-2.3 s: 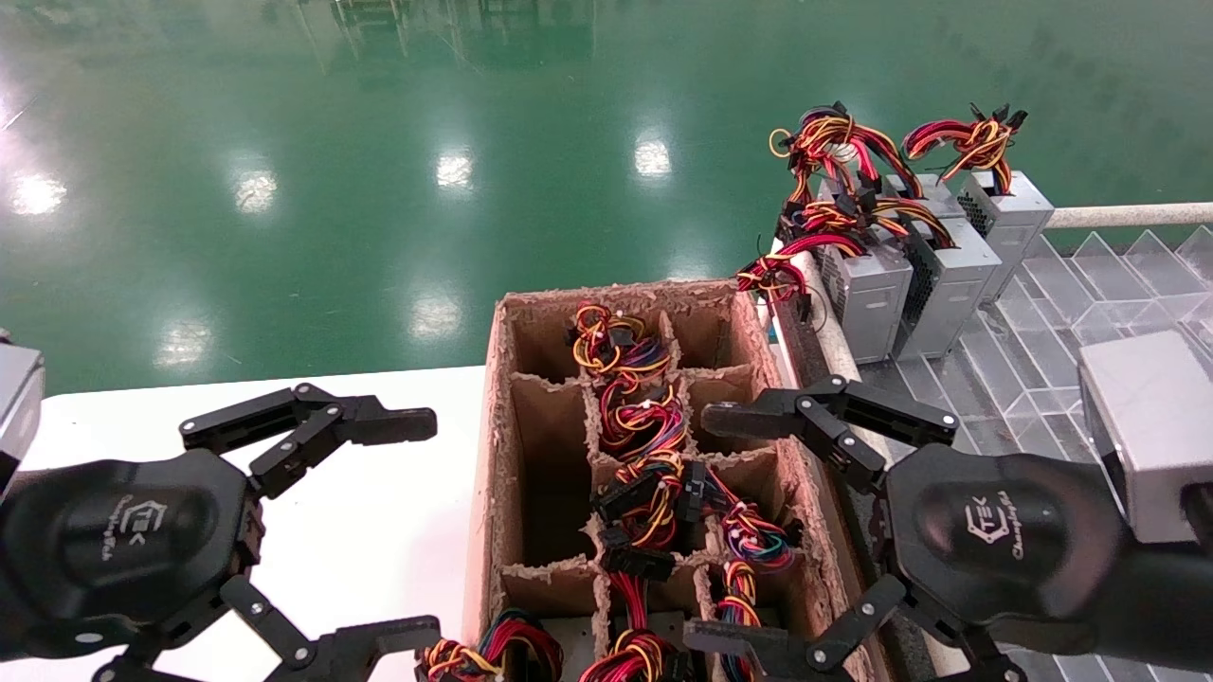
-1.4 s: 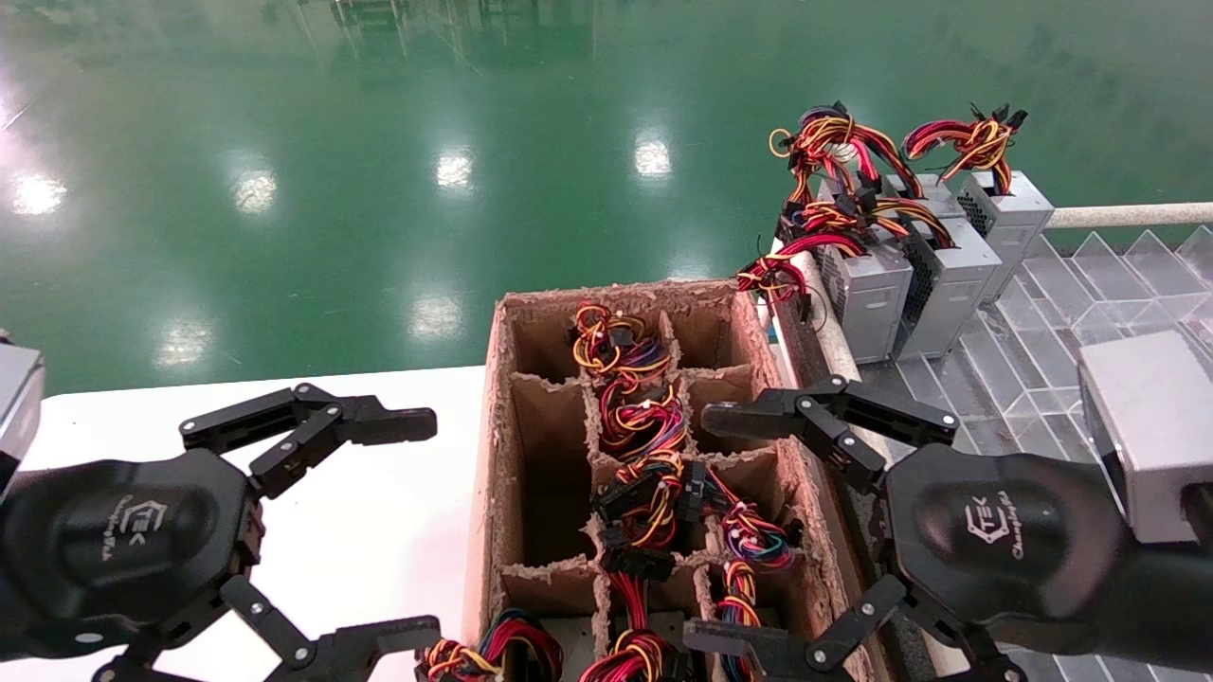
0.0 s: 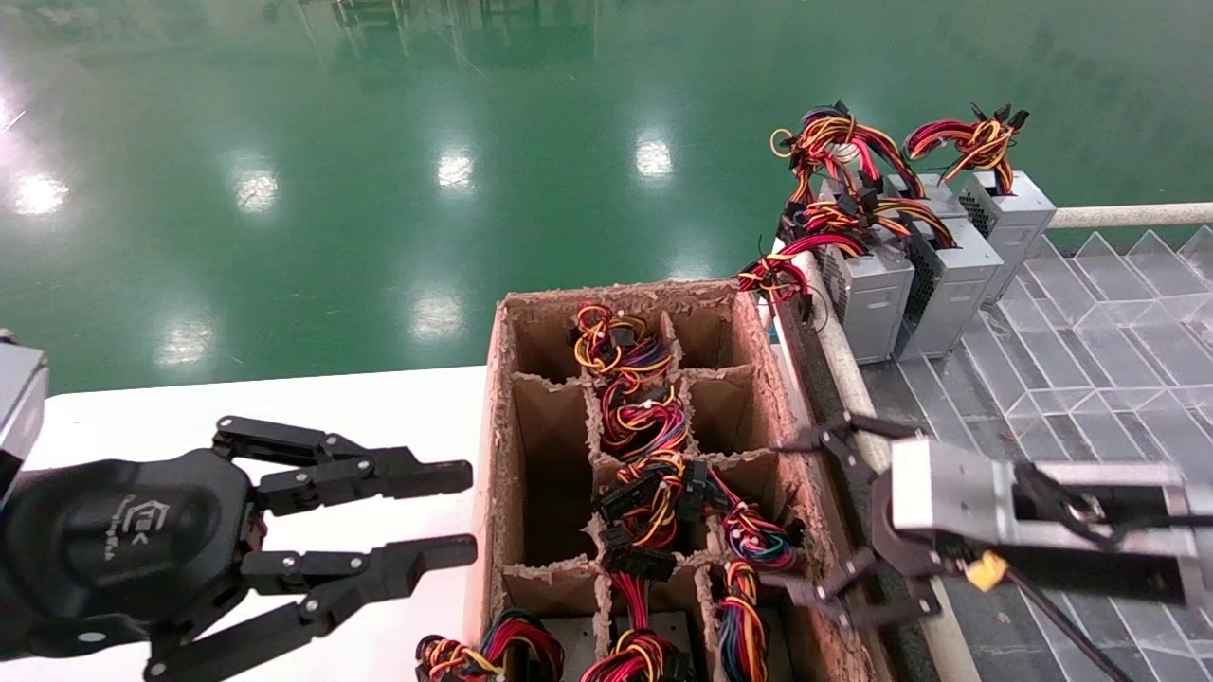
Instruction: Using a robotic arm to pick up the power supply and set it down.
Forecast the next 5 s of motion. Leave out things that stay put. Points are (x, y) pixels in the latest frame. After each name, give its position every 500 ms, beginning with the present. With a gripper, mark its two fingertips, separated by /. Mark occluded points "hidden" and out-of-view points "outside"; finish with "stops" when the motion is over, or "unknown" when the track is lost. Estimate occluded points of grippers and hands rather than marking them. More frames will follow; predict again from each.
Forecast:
gray power supply with colored cables: (741, 529) (738, 521) (736, 500) (734, 477) (745, 307) (879, 175) (1064, 170) (1103, 217) (1074, 248) (1065, 254) (1046, 256)
robot's left gripper: (465, 567)/(465, 478) (472, 533)/(472, 508) stops
robot's right gripper: (778, 595)/(778, 489) (764, 570)/(763, 490) (767, 555)/(766, 519) (762, 509)/(761, 494) (772, 292)/(775, 276) (951, 46)/(962, 22) outside outside (1179, 152)/(1190, 139) (1168, 164)/(1178, 152) (1099, 170)/(1107, 159)

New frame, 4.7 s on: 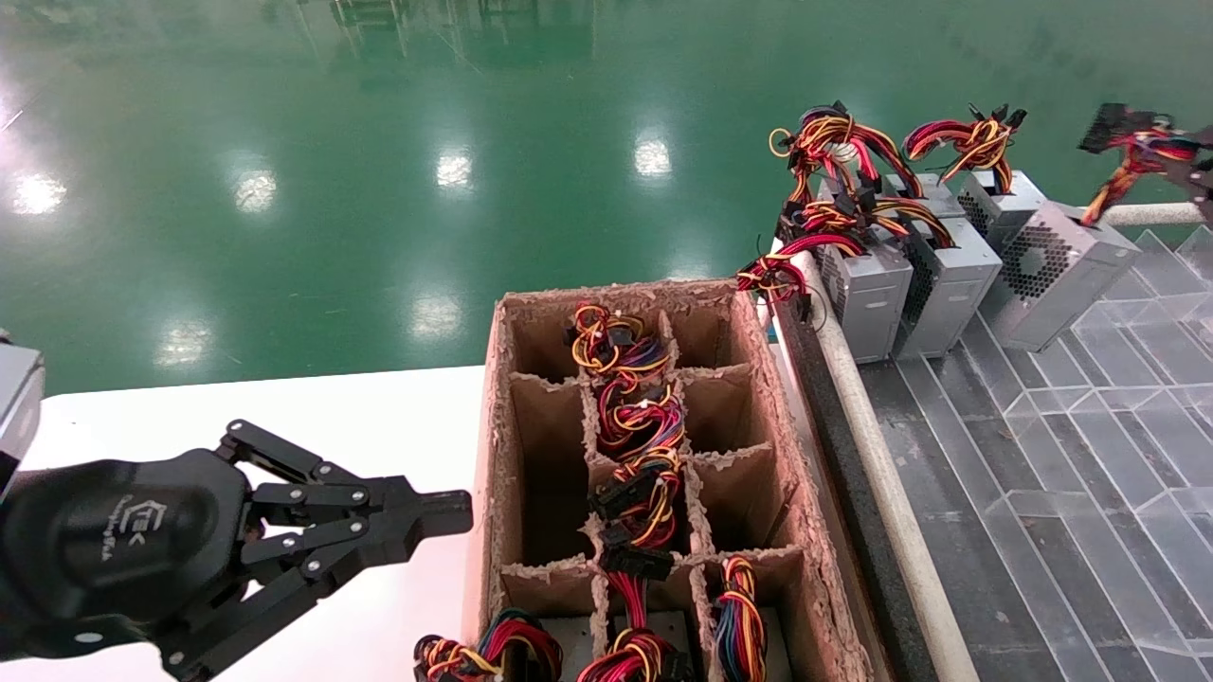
gray power supply with colored cables: (1063, 256) (1035, 256) (1025, 262) stops
robot's left gripper: (472, 525)/(472, 515) (472, 525)/(472, 515) (472, 525)/(472, 515) (472, 525)/(472, 515) (472, 525)/(472, 515) (472, 525)/(472, 515) (472, 530)/(472, 510) (466, 563)/(466, 482) (447, 609)/(449, 449) (433, 632)/(437, 435) (431, 633)/(436, 434)
robot's right gripper: (1146, 165)/(1155, 153) (1074, 176)/(1082, 165) (1038, 203)/(1044, 192) (1044, 214)/(1051, 203) (1051, 213)/(1061, 197) (1052, 204)/(1083, 160) (1029, 217)/(1087, 135) (952, 253)/(1009, 156) (846, 344)/(884, 239) (737, 546)/(750, 401) outside/(691, 520)

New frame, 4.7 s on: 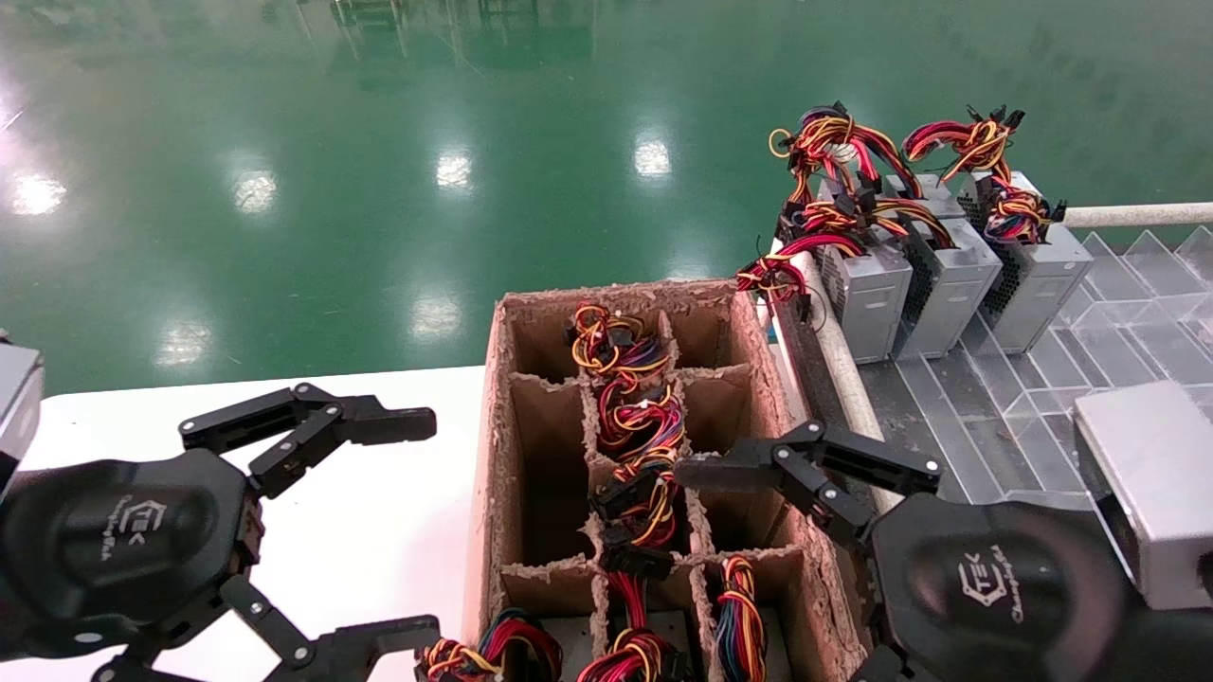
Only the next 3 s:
robot's right gripper: (704, 668)/(705, 487) outside/(698, 506) (703, 672)/(705, 491) (704, 664)/(707, 485) stops

